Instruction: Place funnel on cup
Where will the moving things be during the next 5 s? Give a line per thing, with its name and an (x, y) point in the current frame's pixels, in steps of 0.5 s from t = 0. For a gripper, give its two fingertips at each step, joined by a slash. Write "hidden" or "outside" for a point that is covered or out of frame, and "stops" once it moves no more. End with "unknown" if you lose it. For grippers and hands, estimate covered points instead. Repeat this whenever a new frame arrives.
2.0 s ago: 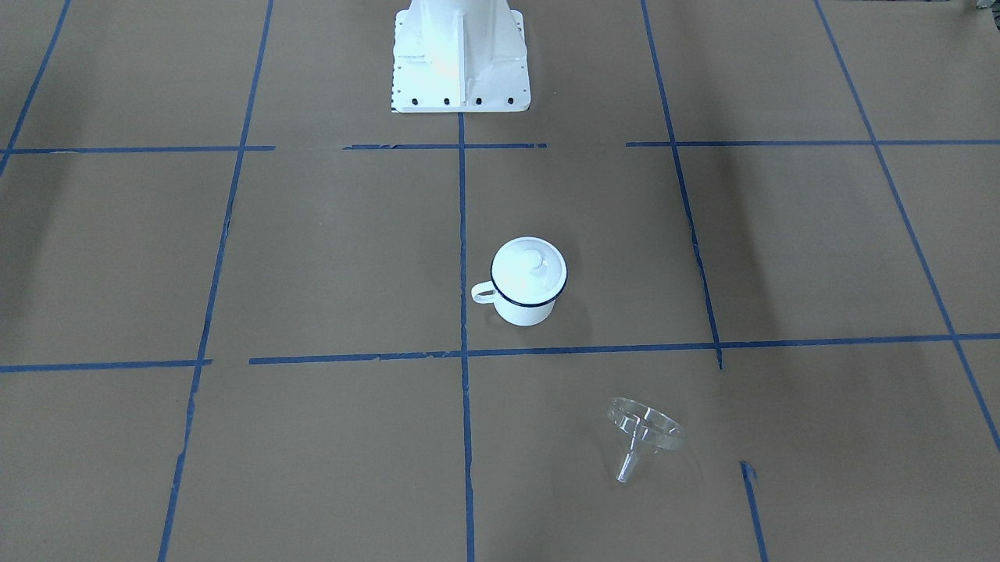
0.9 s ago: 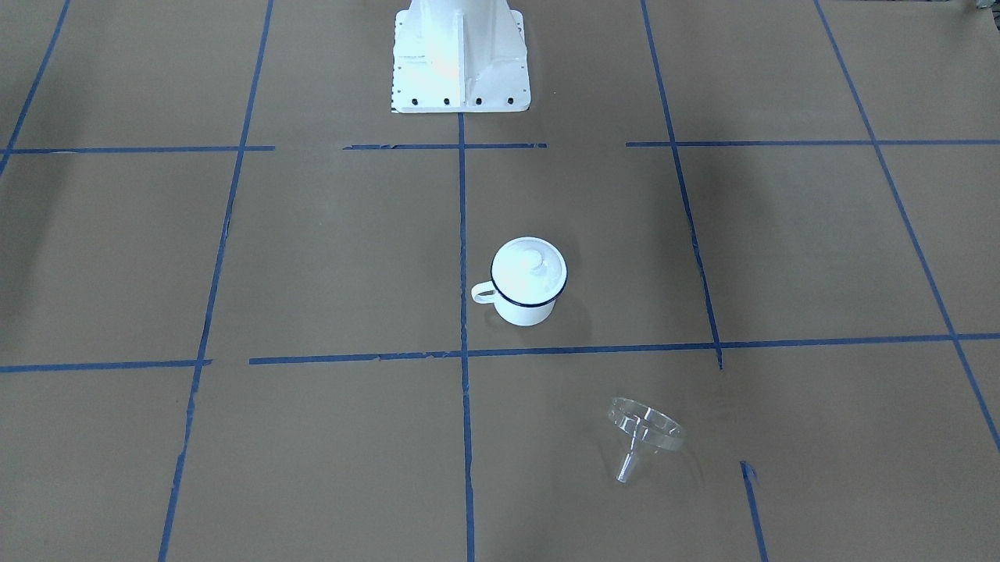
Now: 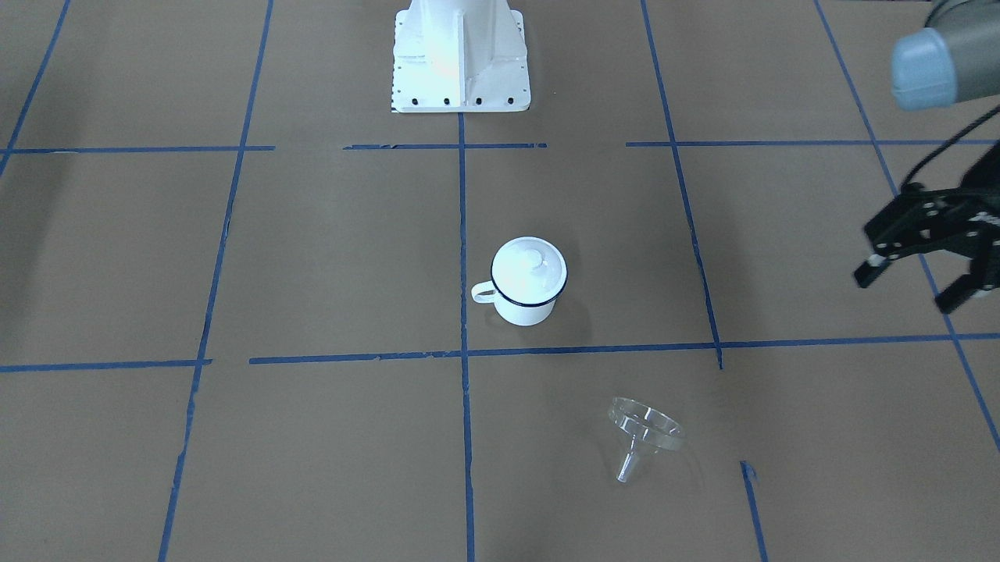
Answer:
robot's left gripper: (938, 309)/(860, 284) (655, 267)/(584, 262) (576, 256)/(513, 262) (559, 253)/(502, 261) (551, 253)/(500, 260) (552, 256)/(500, 263) (556, 262)/(504, 269) (559, 265)/(509, 272) (547, 268)/(519, 272) (542, 266)/(520, 269) (555, 253)/(531, 256)

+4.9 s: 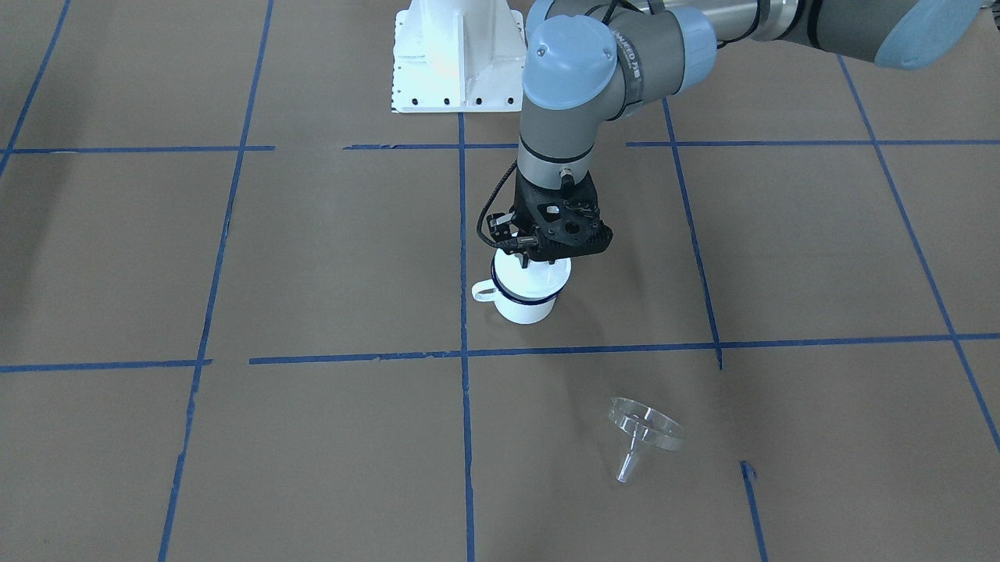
white round lid: (533, 265) (564, 244) (595, 223) (594, 229) stops
robot's left gripper: (548, 260)/(524, 264) (591, 226)/(567, 228) (610, 219)/(588, 220) (606, 229)/(586, 230) (605, 232)/(585, 233) (616, 224)/(568, 225) (641, 246)/(587, 250) (647, 297)/(616, 313) (662, 354)/(645, 383) (665, 400)/(651, 432) (662, 424)/(651, 454)

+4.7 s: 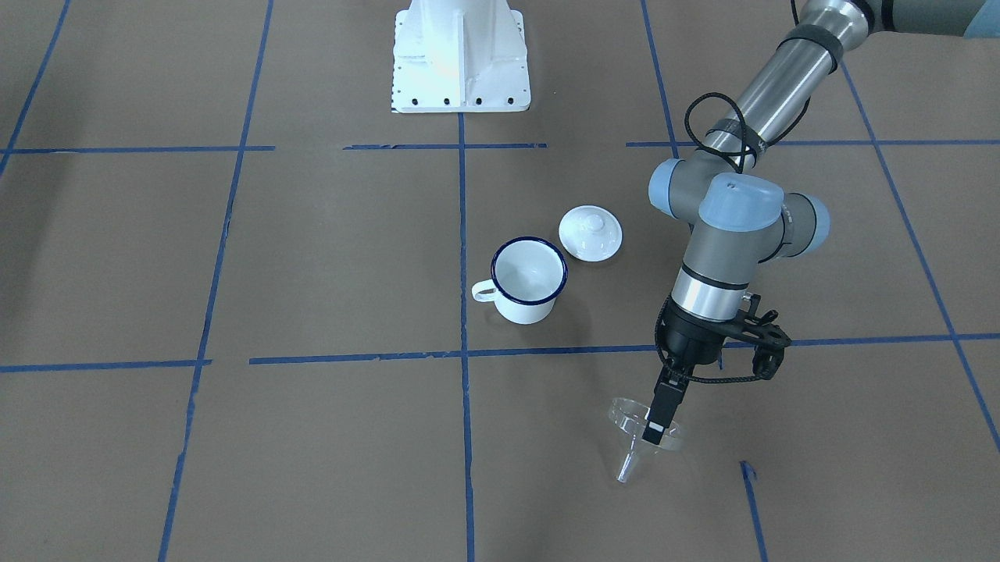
clear funnel: (642, 432) (642, 432) (632, 420) (595, 377) (559, 334) (544, 304) (537, 280) (531, 260) stops
robot's left gripper: (663, 411)/(650, 442) (660, 436)/(652, 458) (649, 450)/(647, 455) (621, 440)/(620, 441) (531, 366)/(529, 368) (501, 276)/(498, 278) (498, 256)/(496, 257) (502, 282)/(500, 284) (503, 286)/(501, 287) (511, 278)/(493, 290) (590, 253)/(528, 272)

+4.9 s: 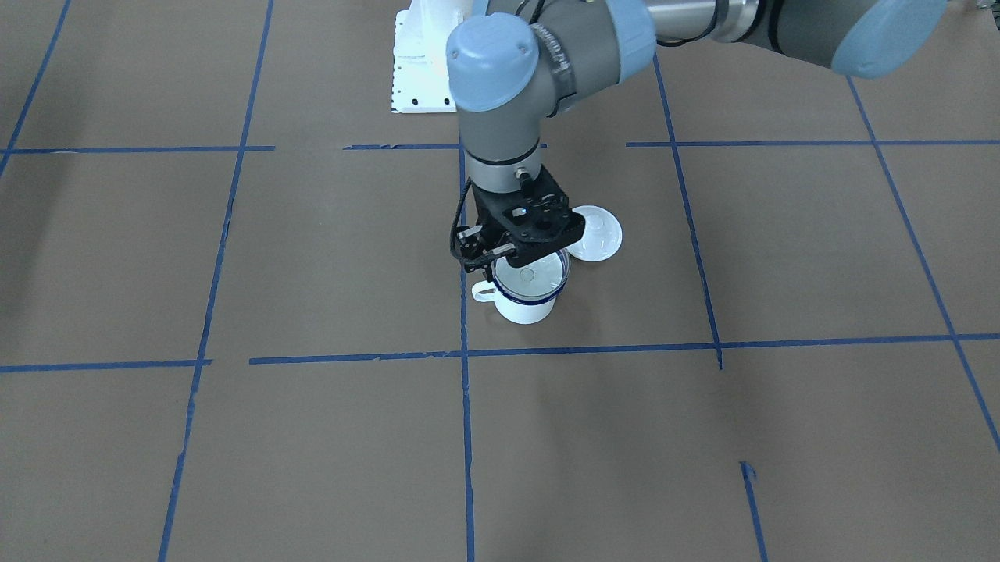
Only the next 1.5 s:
robot's left gripper: (546, 254)/(494, 277) (801, 279)/(725, 279) outside outside

